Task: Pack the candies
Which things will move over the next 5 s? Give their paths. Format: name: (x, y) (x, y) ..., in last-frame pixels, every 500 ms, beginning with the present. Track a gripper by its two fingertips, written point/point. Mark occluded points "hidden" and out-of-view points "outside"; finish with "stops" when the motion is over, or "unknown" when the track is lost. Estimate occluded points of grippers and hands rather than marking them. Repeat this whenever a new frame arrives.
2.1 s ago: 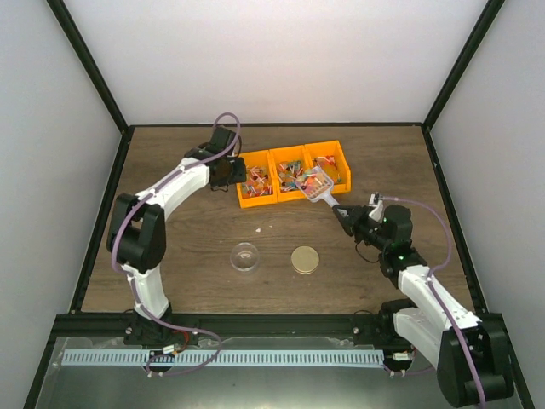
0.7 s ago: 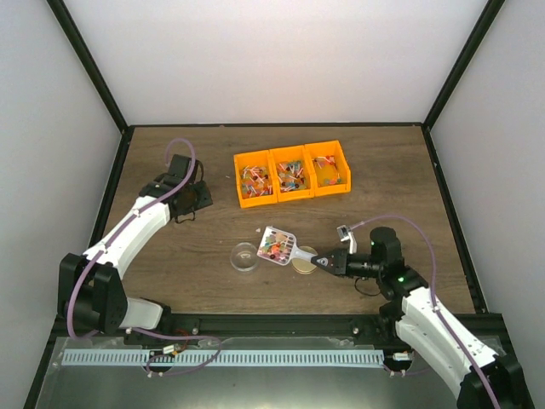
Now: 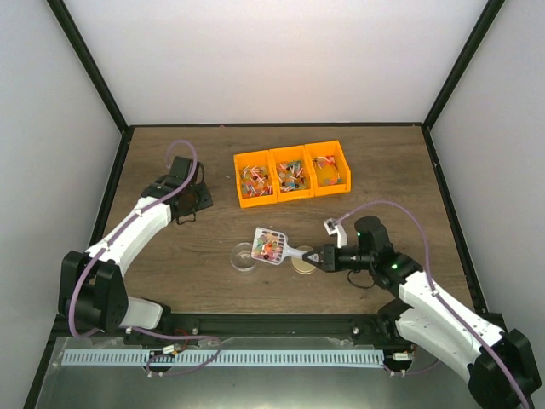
white slotted scoop: (273, 247) (266, 247) (266, 247) (266, 246) (266, 247) (266, 245) (284, 203) (301, 169) (305, 179) (300, 184) (297, 185)
robot's left gripper: (197, 202)/(209, 197) (196, 204)/(209, 200) (195, 207)/(208, 202) (195, 208)/(208, 203) (196, 209)/(209, 204) (197, 207)/(210, 202) (211, 184)/(224, 179) (225, 165)/(237, 161) (227, 174)/(237, 170) (230, 173)/(235, 172) (233, 171)/(239, 169)
robot's right gripper: (303, 258)/(304, 257) (293, 256)/(295, 256) (294, 252)/(296, 252) (292, 254)/(294, 253) (291, 253)/(293, 252) (290, 252)/(292, 250) (292, 196)/(294, 195) (313, 171)/(316, 173) (313, 179)/(314, 181) (306, 184)/(308, 187) (305, 183)/(306, 185)

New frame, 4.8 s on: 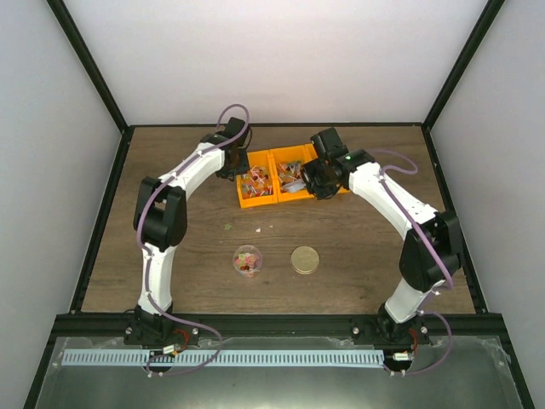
white slotted scoop: (297, 185) (296, 185) (296, 183) (295, 180) (299, 183) (303, 188) (304, 190) (302, 191) (286, 210) (271, 232) (267, 244)
robot's right gripper: (305, 183)/(306, 185) (305, 183)/(306, 186) (303, 185)/(303, 187) (299, 182)/(300, 184) (306, 189)/(307, 192) (315, 200)/(316, 202) (325, 207)/(326, 209) (325, 209)/(325, 211) (310, 230)/(311, 231) (304, 247)/(304, 247) (294, 258)/(295, 257)

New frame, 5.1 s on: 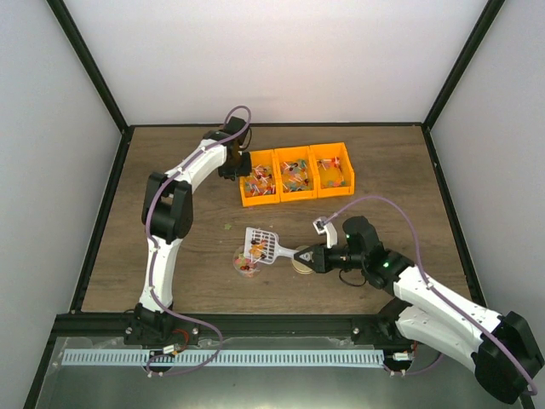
white slotted scoop: (266, 247) (269, 244) (266, 244) (266, 233) (266, 223) (267, 202) (267, 184) (261, 184) (260, 183) (273, 184) (284, 187)
orange three-compartment candy bin: (295, 174) (295, 174) (295, 174) (295, 174) (295, 174) (291, 174) (287, 173) (285, 171) (284, 170) (285, 168) (287, 164)
robot's left gripper: (235, 174)/(244, 173) (234, 174)/(243, 173) (234, 174)/(243, 173) (234, 174)/(243, 173) (233, 174)/(242, 172) (229, 172)/(238, 170) (211, 168)/(221, 165) (212, 172)/(222, 169) (216, 164)/(225, 161) (222, 166)/(233, 163) (229, 166)/(234, 165)
robot's right gripper: (295, 257)/(296, 256) (297, 254)/(298, 253) (292, 252)/(294, 251) (286, 254)/(289, 253) (287, 240)/(289, 238) (294, 193)/(296, 194) (284, 197)/(285, 199) (279, 202)/(280, 205) (267, 186)/(268, 188) (284, 193)/(284, 196) (297, 193)/(298, 196)

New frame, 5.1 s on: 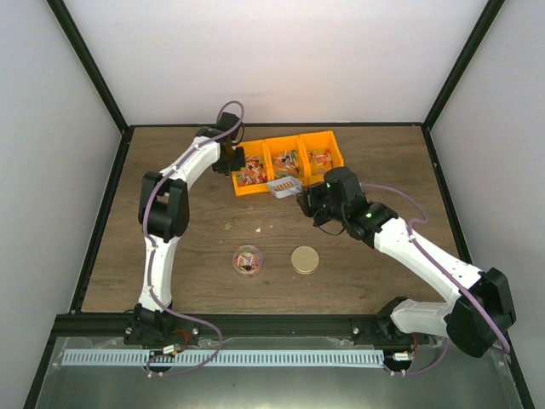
white slotted scoop: (287, 187) (285, 188) (282, 190) (274, 189) (272, 188) (269, 189) (266, 192) (262, 195) (260, 193) stops
orange three-compartment candy bin: (287, 163) (291, 169) (295, 175) (295, 176) (295, 176) (295, 177) (294, 176) stops
robot's left gripper: (232, 168)/(234, 167) (241, 192)/(247, 191) (234, 188)/(245, 186) (231, 170)/(238, 169) (234, 174)/(239, 173) (235, 171)/(238, 171) (234, 173)/(237, 172) stops
robot's right gripper: (298, 194)/(298, 197) (297, 194)/(298, 197) (292, 196)/(292, 199) (282, 195)/(283, 198) (280, 194)/(281, 196) (278, 191)/(279, 193) (269, 188)/(270, 191) (271, 194)/(272, 196) (263, 191)/(265, 193) (266, 189)/(267, 192) (268, 198)/(270, 200)

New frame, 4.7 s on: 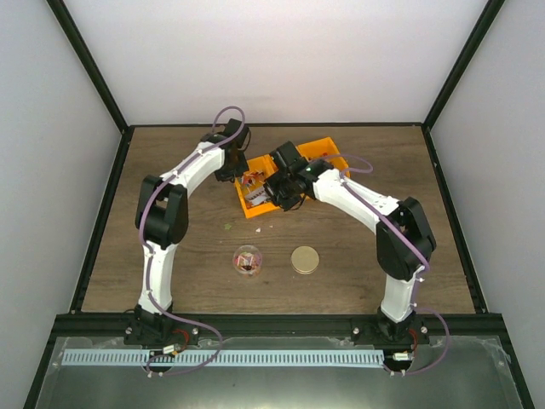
white slotted scoop: (259, 195) (256, 189) (256, 187) (259, 189) (263, 192) (269, 194) (281, 198) (277, 218) (273, 237) (269, 250) (268, 251)
robot's right gripper: (268, 196)/(269, 198) (265, 193)/(266, 196) (265, 196)/(267, 198) (274, 202)/(275, 204) (278, 204)/(279, 205) (288, 207)/(289, 208) (301, 213)/(302, 214) (302, 234)/(303, 235) (301, 254)/(302, 254) (295, 261)/(297, 261) (290, 263)/(292, 262)

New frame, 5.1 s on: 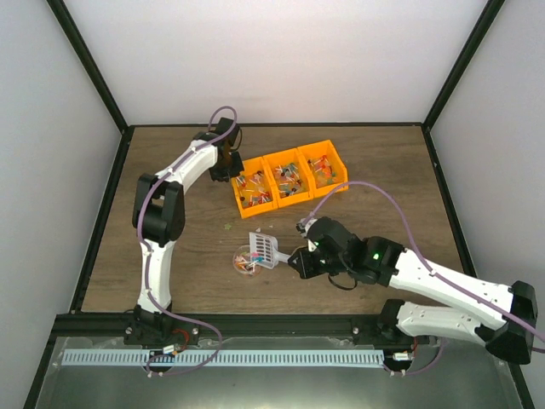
white slotted scoop: (267, 251) (267, 252) (300, 203) (326, 184) (328, 182) (326, 182) (322, 174) (320, 167) (322, 163) (325, 171) (328, 174)
robot's left gripper: (229, 177)/(233, 175) (227, 177)/(232, 175) (225, 182)/(233, 179) (231, 194)/(238, 192) (234, 192)/(236, 191) (234, 191)/(237, 190) stops
robot's right gripper: (289, 262)/(291, 261) (285, 263)/(288, 262) (316, 224)/(318, 225) (332, 195)/(334, 197) (336, 193)/(337, 195) (332, 180)/(333, 183) (323, 175)/(324, 178) (321, 177)/(322, 179) (326, 179)/(327, 181) (330, 187)/(331, 189) (338, 190)/(339, 192)

